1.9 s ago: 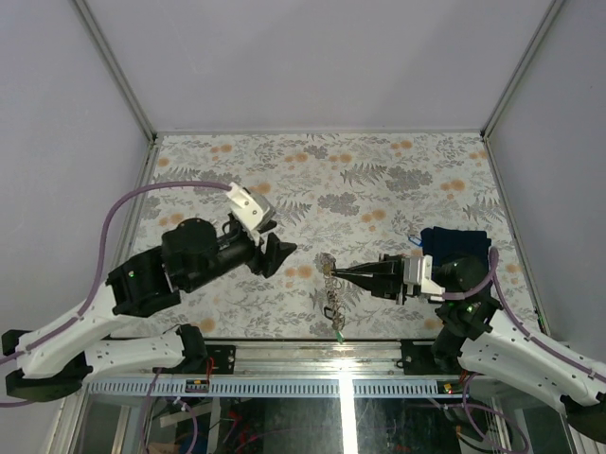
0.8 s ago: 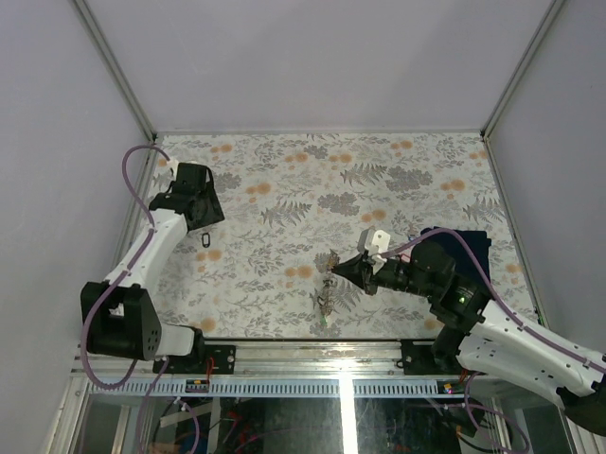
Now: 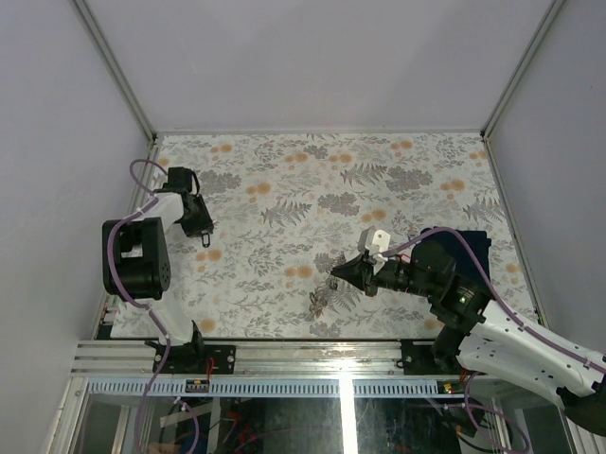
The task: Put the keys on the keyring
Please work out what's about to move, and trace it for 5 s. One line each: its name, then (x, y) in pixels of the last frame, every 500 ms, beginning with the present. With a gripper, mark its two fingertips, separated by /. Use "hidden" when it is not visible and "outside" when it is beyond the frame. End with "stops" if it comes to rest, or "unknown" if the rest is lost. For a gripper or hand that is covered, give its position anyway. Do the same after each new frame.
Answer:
key with black tag: (206, 236) (206, 236) (207, 236) (208, 232) (248, 246) (268, 259) (267, 260) (267, 260) (267, 260) (267, 260) (265, 251)
robot's left gripper: (201, 232)/(208, 228) (198, 226)/(203, 224) (201, 230)/(203, 229) (201, 228)/(201, 228) (248, 231)/(248, 231) (268, 251)/(269, 251) (264, 251)/(270, 252) (263, 254)/(267, 255) (264, 251)/(269, 251) stops

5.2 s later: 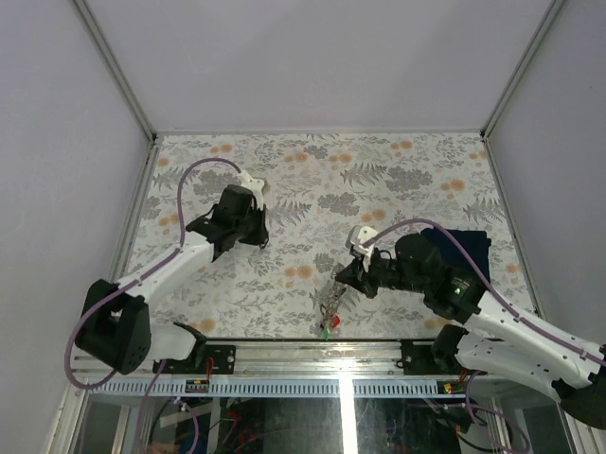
large keyring with tagged keys: (332, 298) (321, 291) (314, 283) (329, 274) (346, 279) (339, 263) (332, 267) (333, 269) (326, 256) (323, 282) (327, 269)
key with black tag: (264, 243) (280, 229) (301, 228) (297, 218) (297, 217) (303, 218) (322, 245) (324, 247) (321, 242) (318, 240) (320, 247)
robot's left gripper: (267, 233)/(267, 233) (281, 220)/(281, 220) (301, 219)/(301, 219) (297, 213)/(297, 213) (297, 213)/(297, 214) (303, 214)/(303, 215) (323, 238)/(323, 238) (326, 240)/(326, 240) (322, 236)/(322, 236) (318, 235)/(318, 235) (320, 241)/(320, 242)
robot's right gripper: (336, 277)/(336, 277) (324, 274)/(324, 274) (317, 268)/(317, 268) (331, 249)/(331, 249) (348, 248)/(348, 248) (347, 252)/(347, 252) (343, 259)/(343, 259) (343, 248)/(343, 248) (329, 242)/(329, 242) (329, 247)/(329, 247) (329, 247)/(329, 247)

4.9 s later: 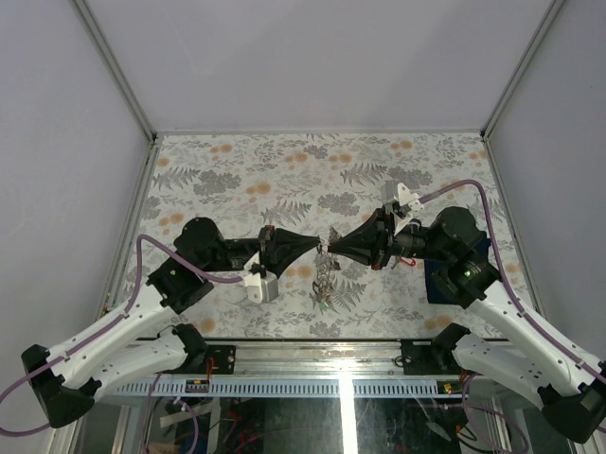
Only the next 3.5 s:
robot's right gripper: (329, 247)/(329, 247) (328, 246)/(328, 246) (328, 243)/(328, 243) (328, 243)/(328, 243) (329, 241)/(329, 241) (331, 237)/(331, 237) stops

